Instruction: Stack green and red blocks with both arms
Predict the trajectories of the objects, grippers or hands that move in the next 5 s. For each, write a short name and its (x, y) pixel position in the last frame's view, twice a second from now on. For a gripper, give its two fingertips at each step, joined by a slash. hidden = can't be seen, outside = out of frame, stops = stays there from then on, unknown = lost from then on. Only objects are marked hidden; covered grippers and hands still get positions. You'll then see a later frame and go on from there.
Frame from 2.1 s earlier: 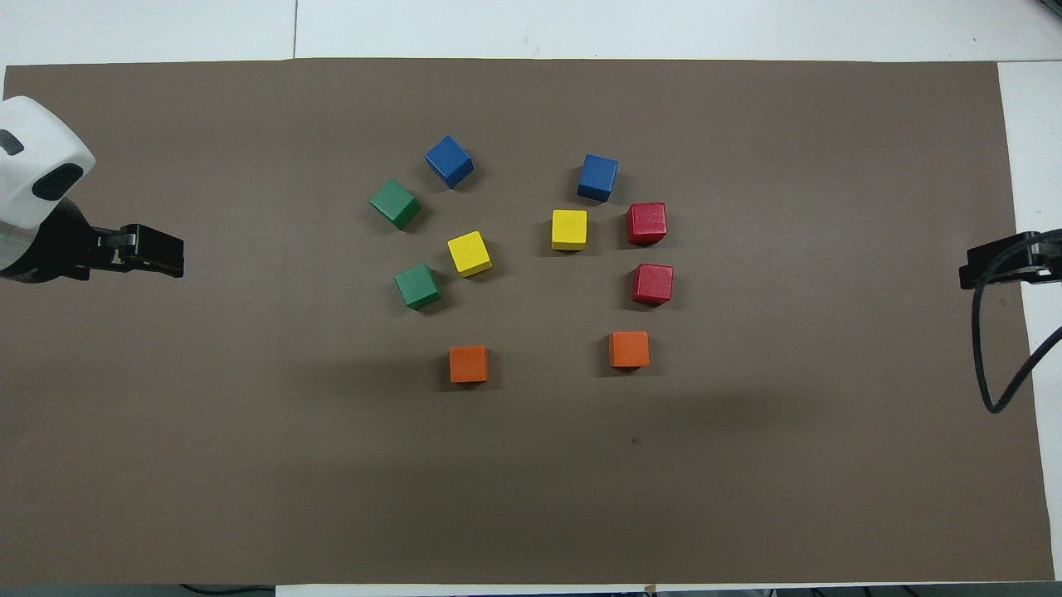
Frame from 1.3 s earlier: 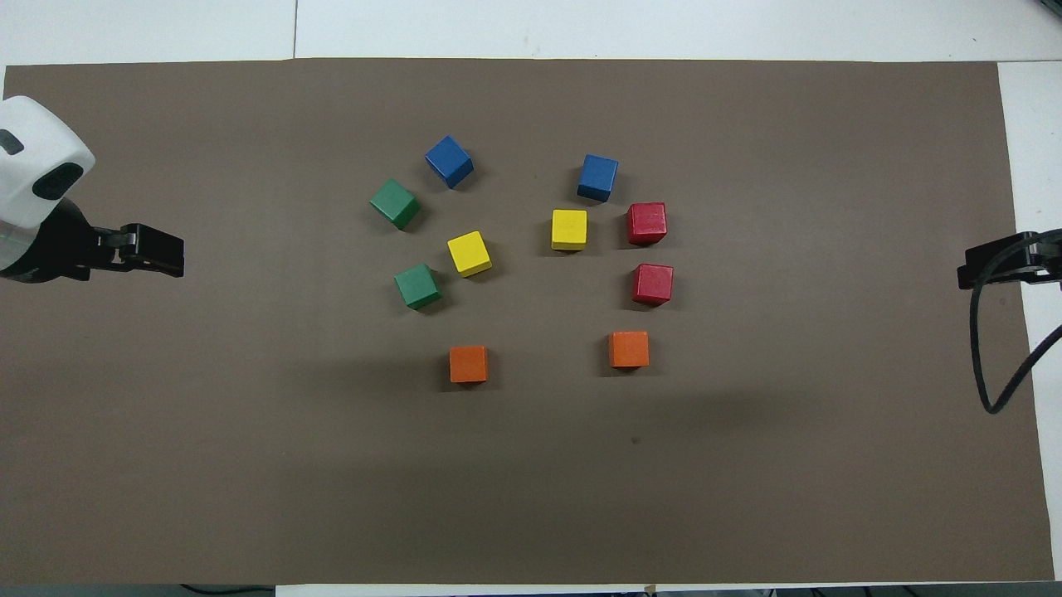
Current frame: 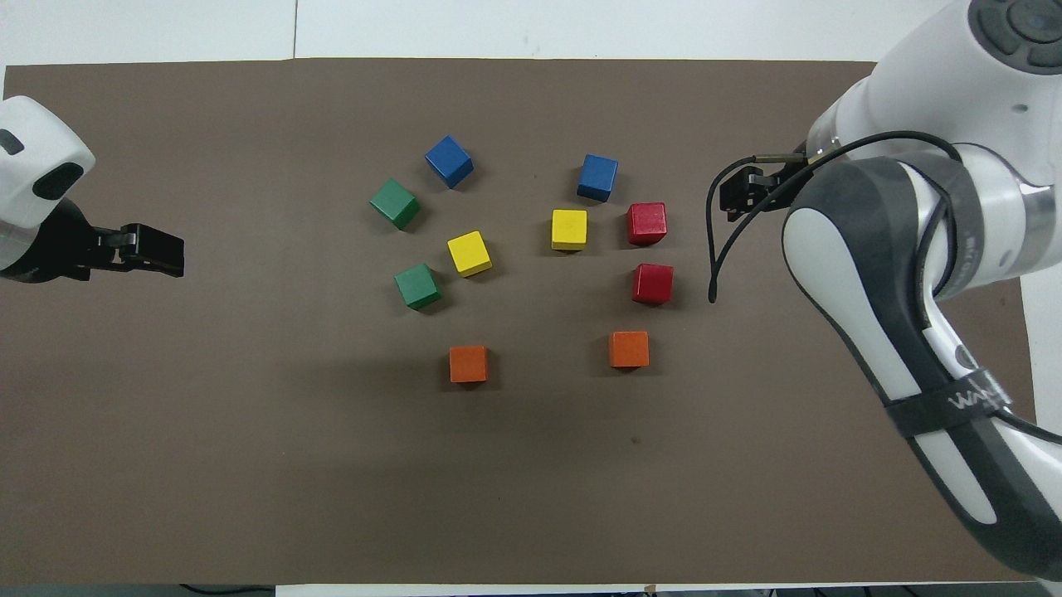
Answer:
red block: (652, 284) (652, 284) (652, 284) (652, 284) (652, 284) (652, 284) (654, 274) (710, 244) (794, 244) (819, 267) (823, 276)
robot's left gripper: (174, 264)/(85, 269) (174, 264)/(85, 269) (194, 267)/(105, 269) (224, 262)/(138, 274) (368, 231)/(299, 250) (422, 238)/(363, 263) (435, 254)/(378, 276) (436, 264)/(380, 285) (439, 261)/(386, 285) stops
robot's right gripper: (809, 215)/(736, 212) (744, 245)/(675, 238) (710, 259)/(646, 251) (695, 269)/(634, 261) (680, 275)/(622, 268) (683, 284)/(628, 277) (672, 286)/(639, 282) (720, 241)/(684, 237) (830, 235)/(796, 237) (837, 266)/(804, 268) (844, 274)/(812, 276)

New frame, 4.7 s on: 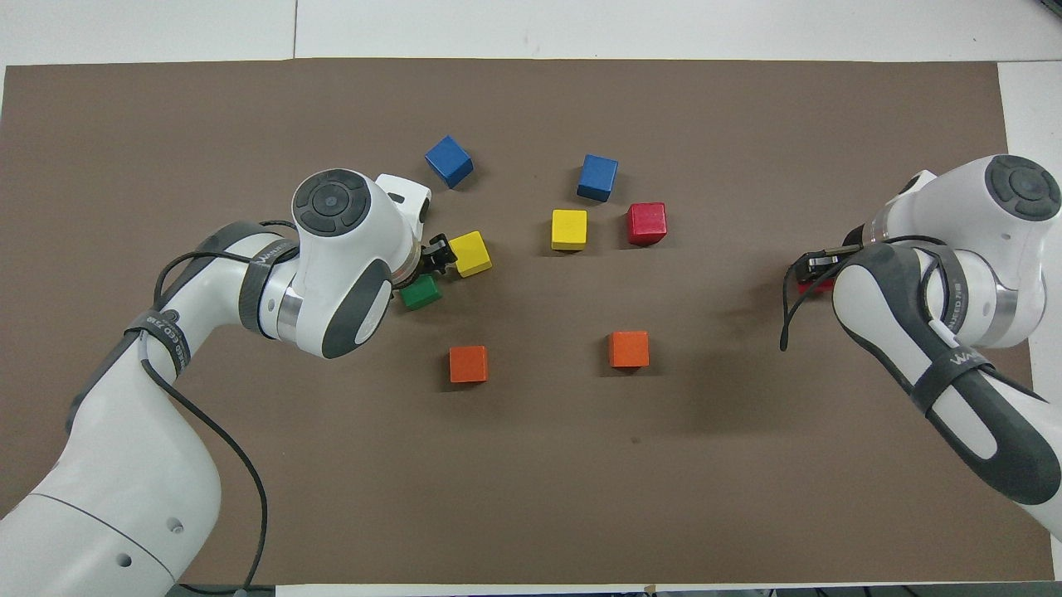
green block: (418, 287) (419, 287) (420, 287) (387, 286) (294, 277) (218, 271) (220, 278) stops
robot's left gripper: (438, 265)/(390, 289) (438, 266)/(392, 290) (434, 271)/(404, 286) (405, 271)/(374, 283) (284, 257)/(248, 263) (234, 261)/(199, 264) (240, 271)/(206, 274) (244, 274)/(211, 277) (249, 258)/(191, 263) (278, 218)/(219, 235) (336, 183)/(286, 220)
robot's right gripper: (835, 273)/(802, 275) (849, 273)/(816, 275) (847, 275)/(815, 278) (847, 277)/(814, 279) (862, 273)/(807, 278) (876, 238)/(816, 243) (849, 188)/(785, 198) (824, 186)/(762, 194) (758, 174)/(696, 180) (692, 185)/(631, 188) (685, 190)/(625, 191)

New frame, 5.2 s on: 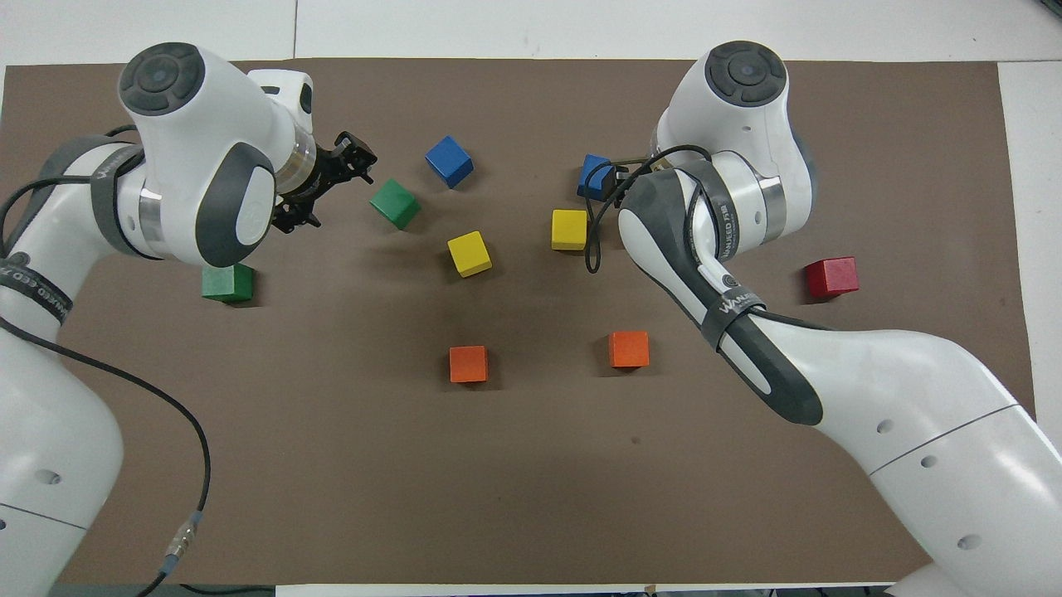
red block: hidden hidden hidden hidden (728, 186) (796, 231) (840, 263) (852, 274) (849, 275) (843, 272) (841, 270)
green block: (395, 204) (395, 204) (395, 204) (395, 204) (395, 204) (396, 205) (397, 206) (397, 207) (369, 209) (257, 231) (189, 252)
robot's left gripper: (361, 177)/(313, 217) (400, 170)/(356, 211) (406, 167)/(364, 210) (406, 169)/(365, 209) (410, 176)/(370, 215) (416, 181)/(376, 220) (416, 181)/(375, 220) (413, 185)/(377, 220) (392, 199)/(365, 219) (275, 221)/(237, 231) (208, 249)/(171, 249)
robot's right gripper: (679, 197)/(621, 198) (672, 212)/(616, 214) (669, 222)/(625, 223) (672, 217)/(639, 217) (755, 177)/(719, 176) (826, 224)/(788, 225) (866, 263)/(829, 266) (880, 266)/(843, 270) (872, 269)/(836, 273) (865, 266)/(830, 270) (863, 264)/(828, 268)

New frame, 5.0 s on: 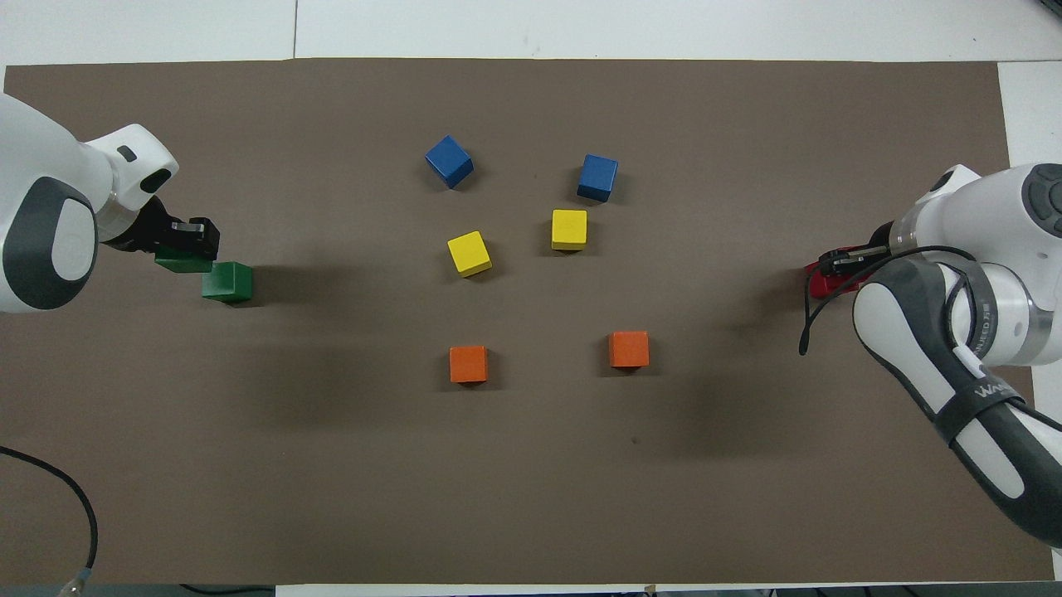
green block: (184, 254) (186, 267) (197, 272) (196, 272) (196, 272) (197, 272) (208, 272) (205, 272) stops
robot's left gripper: (208, 250)/(171, 250) (210, 265)/(174, 263) (226, 269)/(191, 269) (217, 270)/(182, 272) (220, 269)/(185, 272) (221, 267)/(187, 270) (232, 268)/(198, 269) (229, 269)/(194, 269) (227, 269)/(192, 270) (222, 269)/(188, 271) (235, 266)/(180, 272)
robot's right gripper: (862, 264)/(827, 268) (861, 266)/(826, 270) (861, 266)/(826, 270) (861, 266)/(826, 270) (877, 264)/(817, 271) (878, 263)/(817, 270) (892, 238)/(829, 245) (940, 210)/(868, 219) (1006, 251)/(920, 262) (1028, 261)/(938, 269) (1024, 262)/(933, 271)

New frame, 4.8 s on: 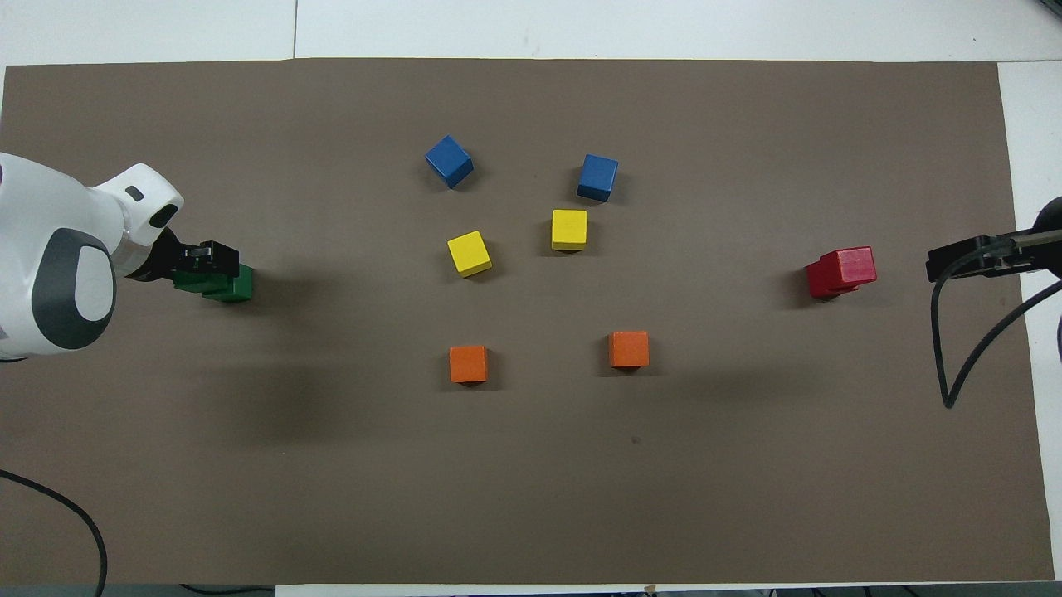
robot's left gripper: (230, 267)/(177, 271) (238, 264)/(179, 271) (218, 257)/(156, 265) (173, 260)/(100, 268) (151, 293)/(71, 301) (164, 290)/(84, 297) (165, 266)/(84, 271) (163, 264)/(82, 269) (157, 257)/(73, 262) (152, 250)/(67, 255) (150, 249)/(65, 253)

